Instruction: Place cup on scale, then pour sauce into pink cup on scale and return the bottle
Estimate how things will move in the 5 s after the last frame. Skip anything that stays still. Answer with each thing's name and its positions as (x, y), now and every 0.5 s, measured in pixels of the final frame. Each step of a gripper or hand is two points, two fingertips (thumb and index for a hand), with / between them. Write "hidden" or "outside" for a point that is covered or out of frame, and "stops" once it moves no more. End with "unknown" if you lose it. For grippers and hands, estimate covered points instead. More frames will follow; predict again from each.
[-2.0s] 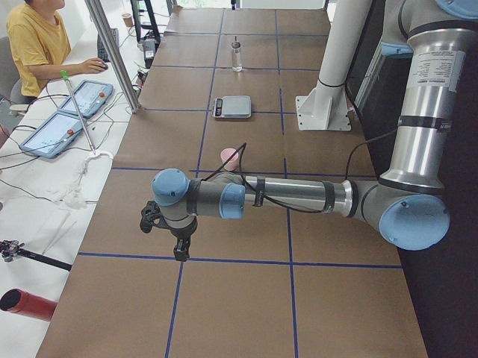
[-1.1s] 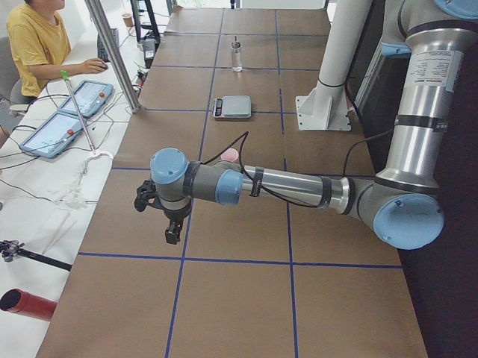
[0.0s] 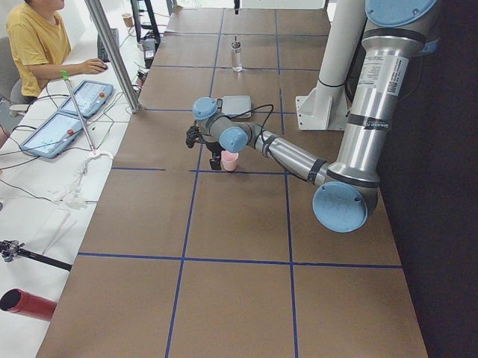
pink cup: (229, 160) (229, 160) (229, 160) (230, 160) (228, 149) (225, 131) (226, 109) (228, 105) (231, 101) stops
person's hand: (102, 63)/(108, 66) (101, 48)/(105, 48) (100, 37)/(104, 35) (100, 37)/(104, 35) (100, 44)/(105, 43) (101, 56)/(106, 58) (102, 64)/(108, 67) (101, 58)/(107, 61) (101, 53)/(106, 54) (100, 50)/(106, 51) (101, 57)/(107, 59)
robot's left gripper: (219, 169)/(224, 151) (228, 169)/(232, 153) (229, 170)/(234, 153) (226, 173)/(231, 158) (228, 169)/(229, 163) (226, 149)/(226, 148) (226, 113)/(226, 112) (235, 99)/(235, 99) stops

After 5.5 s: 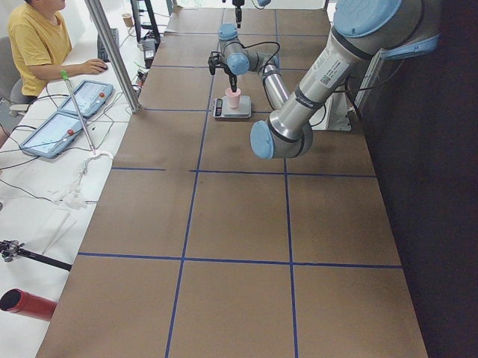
robot's left gripper: (235, 93)/(235, 86) (230, 89)/(230, 82) (226, 89)/(225, 82) (224, 90)/(223, 83) (220, 97)/(220, 89) (218, 103)/(217, 95) stops
robot's right gripper: (241, 28)/(240, 23) (245, 42)/(245, 36) (251, 53)/(251, 46) (249, 55)/(250, 47) (245, 55)/(247, 47) (244, 57)/(246, 49) (243, 59)/(244, 50) (243, 61)/(244, 52) (242, 61)/(243, 52) (239, 61)/(240, 52) (235, 61)/(237, 52)

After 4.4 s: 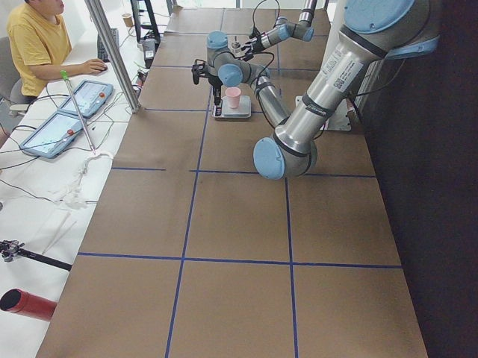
robot's left gripper: (218, 105)/(217, 96) (218, 105)/(217, 96) (218, 105)/(217, 96) (218, 105)/(217, 96) (218, 104)/(218, 95) (218, 103)/(218, 94) (219, 105)/(219, 96) (220, 106)/(219, 97) (217, 106)/(217, 97) (213, 112)/(214, 103) (210, 113)/(212, 103)
robot's right gripper: (239, 60)/(241, 51) (236, 62)/(237, 52) (235, 61)/(236, 52) (234, 64)/(235, 55) (233, 64)/(233, 57) (230, 61)/(230, 54) (225, 61)/(224, 53) (220, 60)/(219, 51) stops

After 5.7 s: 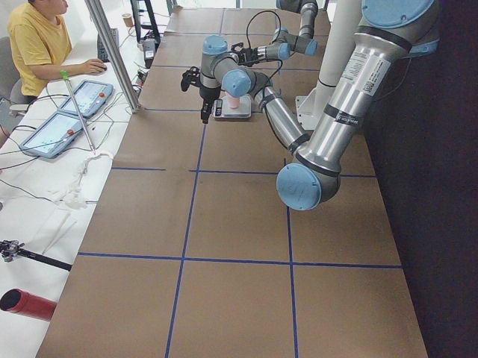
robot's right gripper: (228, 66)/(226, 54) (229, 67)/(226, 56) (229, 67)/(226, 56) (226, 67)/(223, 56) (225, 68)/(222, 58) (224, 67)/(221, 57) (223, 65)/(220, 57) (222, 62)/(219, 55) (221, 60)/(218, 53) stops

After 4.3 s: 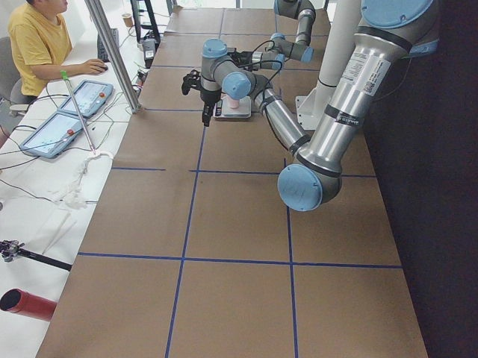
robot's right gripper: (221, 60)/(218, 53) (221, 59)/(218, 52) (221, 57)/(218, 50) (222, 58)/(219, 49) (224, 60)/(221, 49) (226, 60)/(224, 48) (227, 63)/(227, 51) (230, 63)/(231, 54) (231, 59)/(234, 53) (232, 61)/(235, 55) (233, 63)/(236, 56)

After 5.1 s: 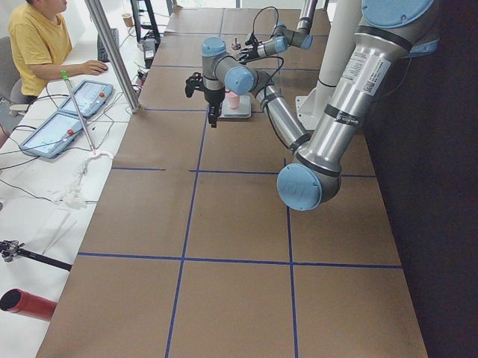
robot's left gripper: (214, 128)/(217, 118) (214, 127)/(217, 117) (214, 126)/(217, 116) (214, 126)/(217, 116) (214, 126)/(217, 116) (213, 126)/(216, 116) (213, 126)/(216, 116) (212, 123)/(215, 113) (212, 122)/(215, 112) (207, 122)/(212, 111) (192, 129)/(199, 118)
robot's right gripper: (233, 63)/(236, 57) (233, 64)/(236, 58) (234, 64)/(237, 58) (234, 64)/(237, 58) (234, 64)/(237, 58) (234, 65)/(238, 58) (236, 65)/(240, 57) (244, 63)/(247, 54) (253, 59)/(255, 51) (257, 57)/(257, 46) (255, 51)/(253, 39)

